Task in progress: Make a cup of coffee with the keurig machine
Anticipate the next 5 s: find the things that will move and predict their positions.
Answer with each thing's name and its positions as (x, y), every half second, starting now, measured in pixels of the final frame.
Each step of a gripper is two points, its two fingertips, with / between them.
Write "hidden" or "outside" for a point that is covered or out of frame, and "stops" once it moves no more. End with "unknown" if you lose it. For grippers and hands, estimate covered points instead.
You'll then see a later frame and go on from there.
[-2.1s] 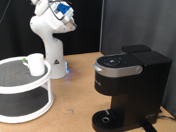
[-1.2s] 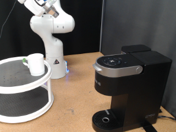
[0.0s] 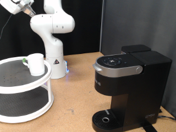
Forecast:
white mug: (36, 65) (36, 65) (36, 65) (36, 65) (36, 65) (36, 65) (36, 65) (36, 65) (36, 65) (35, 62) (33, 58)
robot gripper: (34, 16)/(35, 14) (25, 23)/(27, 21) (17, 30)/(19, 28) (16, 36)/(18, 35) (17, 41)/(20, 39) (20, 50)/(24, 48) (20, 55)/(27, 50) (20, 61)/(29, 53) (21, 62)/(30, 54) (23, 59)/(28, 54) (22, 53)/(25, 50)

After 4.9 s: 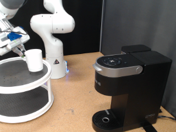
white mug: (34, 60) (33, 51) (38, 48) (49, 52) (58, 58) (62, 61) (67, 66) (70, 71) (72, 79) (75, 88) (75, 91)
robot gripper: (23, 56)/(25, 53) (21, 46)/(24, 43) (26, 44)/(29, 41) (36, 48)/(39, 45) (46, 53)/(48, 50) (50, 56)/(52, 53) (56, 60)/(58, 57) (58, 65)/(60, 62) (61, 72)/(63, 69) (64, 81)/(66, 78) (64, 85)/(66, 82)

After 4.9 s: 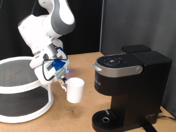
white mug: (74, 90) (77, 97) (89, 100) (101, 101) (102, 106) (103, 111) (103, 113) stops
robot gripper: (64, 83)/(66, 81) (66, 90)/(68, 87) (78, 93)/(80, 91) (90, 95)/(92, 92) (91, 100)/(93, 97) (92, 105)/(94, 102) (89, 108)/(93, 101) (77, 105)/(84, 94) (71, 101)/(80, 88) (72, 90)/(80, 78) (74, 81)/(81, 68)

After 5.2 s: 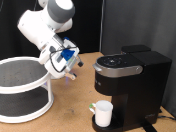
robot gripper: (75, 78)/(81, 65) (77, 59)/(83, 48) (79, 42)/(85, 32) (83, 36)/(87, 27) (97, 33)/(95, 25) (102, 33)/(96, 26) (107, 32)/(99, 27) (115, 34)/(103, 30) (117, 43)/(106, 37) (114, 52)/(108, 48) (112, 58)/(110, 57)

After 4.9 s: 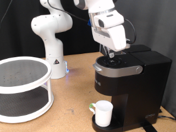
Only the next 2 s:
robot gripper: (112, 57)/(110, 56) (112, 62)/(111, 61) stops

